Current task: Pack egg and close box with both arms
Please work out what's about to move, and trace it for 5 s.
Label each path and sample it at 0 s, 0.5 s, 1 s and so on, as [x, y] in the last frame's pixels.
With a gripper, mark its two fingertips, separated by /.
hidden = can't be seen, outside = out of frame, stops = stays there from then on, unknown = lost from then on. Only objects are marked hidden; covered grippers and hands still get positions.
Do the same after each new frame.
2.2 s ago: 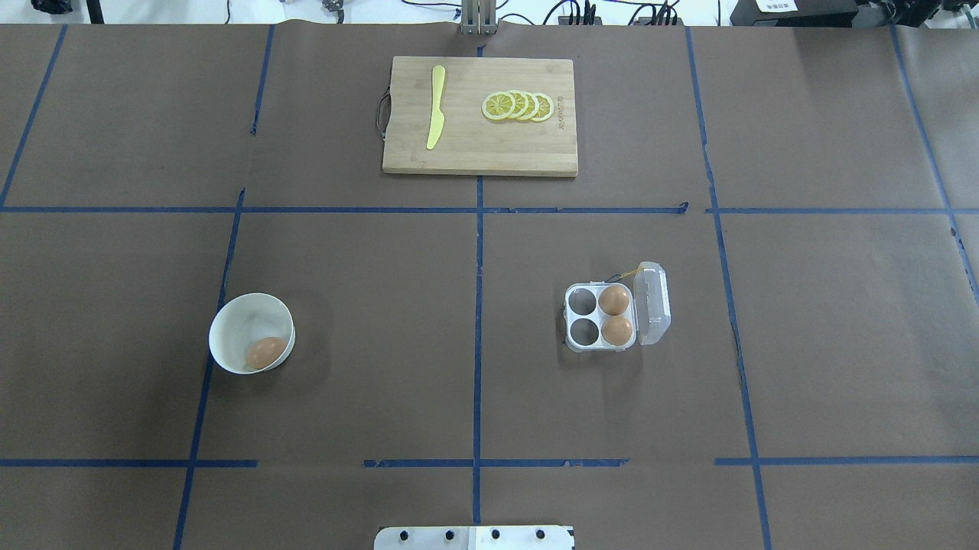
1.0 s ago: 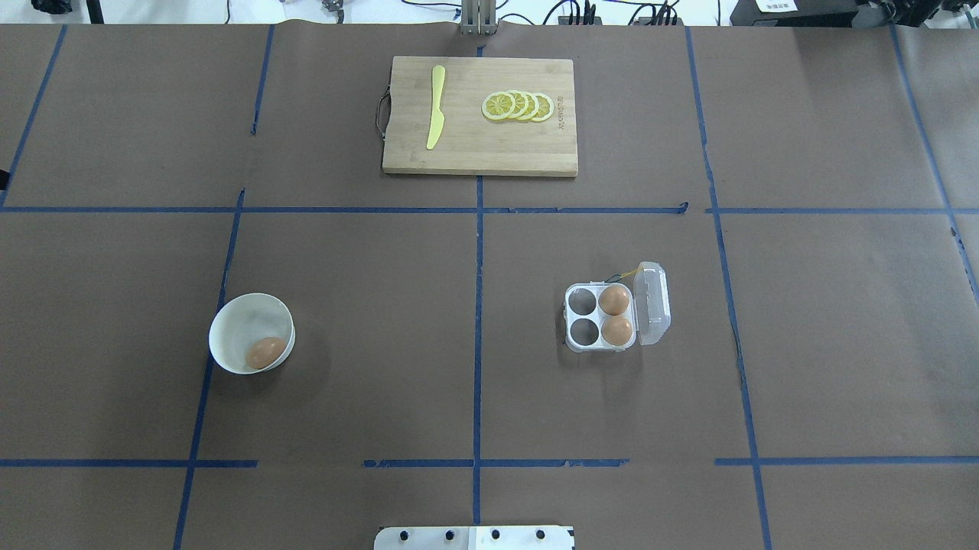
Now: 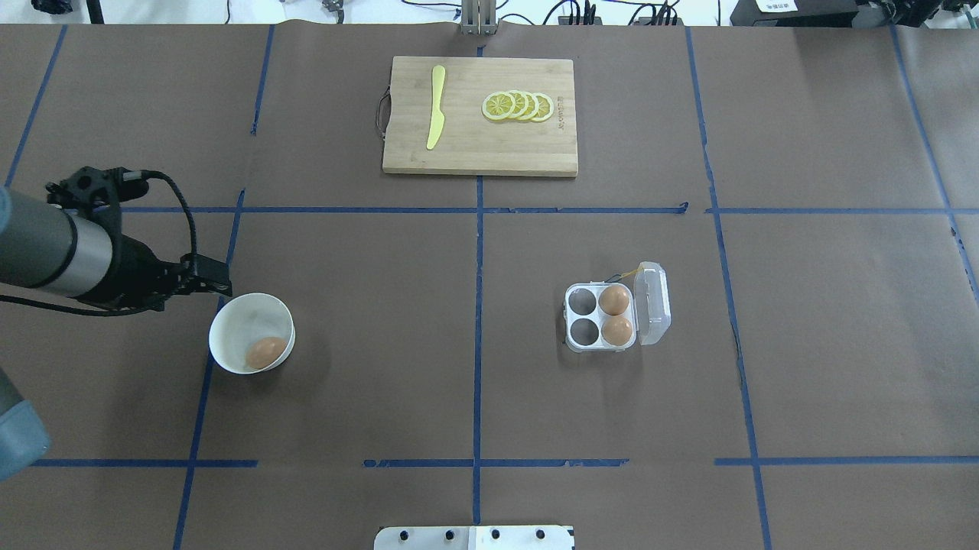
brown egg: [265, 351] [265, 351] [265, 351] [265, 353] [265, 357] [264, 362] [263, 367] [260, 363] [252, 342] [293, 295] [393, 269]
robot's left gripper: [200, 309]/[259, 297] [215, 320]/[270, 309] [221, 334]/[273, 324] [228, 345]/[280, 337] [234, 353]/[285, 345] [238, 363]/[289, 354] [244, 365]/[288, 357] [246, 365]/[285, 356] [230, 324]/[270, 314] [282, 273]/[322, 259] [438, 271]/[475, 252]

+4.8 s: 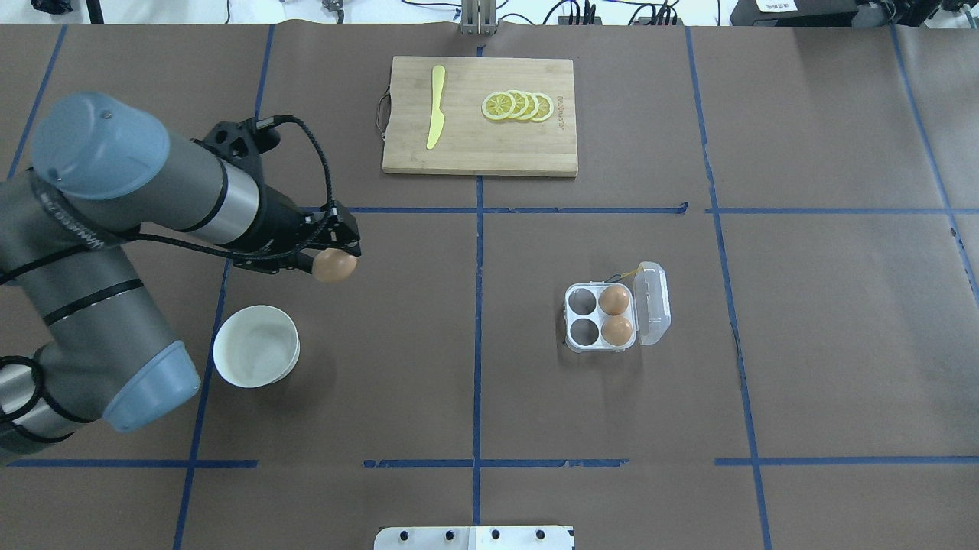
brown egg: [333, 264] [458, 273] [544, 293] [590, 315] [588, 325] stops
robot's left gripper: [365, 261]/[404, 245] [497, 281]/[533, 264] [563, 301]/[599, 286] [574, 311]/[609, 297] [560, 298]/[612, 276] [531, 260]/[584, 235] [438, 231]/[496, 209] [312, 149]/[377, 127] [254, 118]/[320, 100] [231, 120]/[296, 105] [204, 127]/[269, 118]
robot's right gripper: outside outside outside outside outside outside [879, 202]/[929, 212] [779, 256]/[790, 258] [687, 304]/[687, 304] [576, 296]/[576, 296] [538, 255]/[572, 260]

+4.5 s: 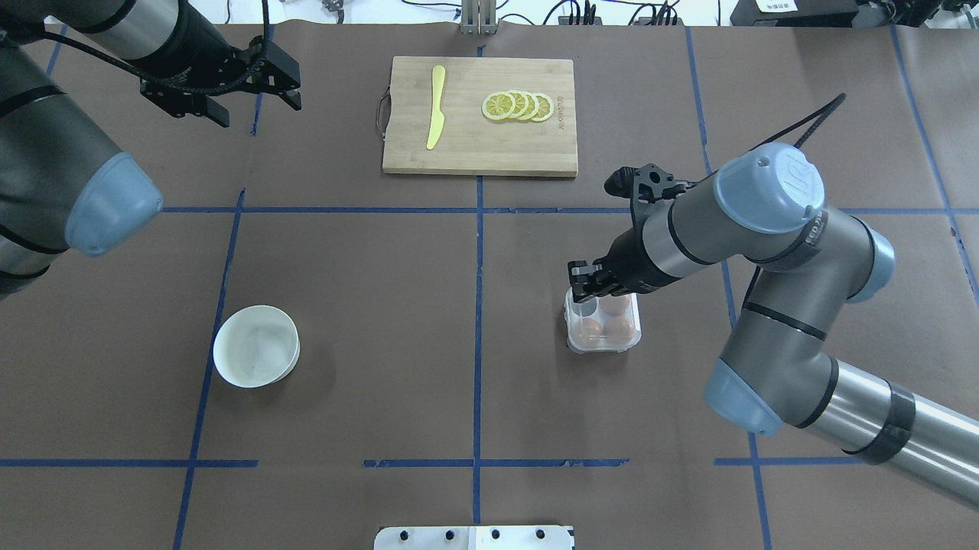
robot's left gripper: [231, 120]/[297, 105] [206, 127]/[271, 118] [88, 98]/[155, 103] outside outside outside outside outside outside outside outside
robot's right gripper: [578, 297]/[578, 297] [537, 258]/[569, 262] [645, 185]/[708, 189] [815, 172]/[880, 161] outside outside outside outside outside stops

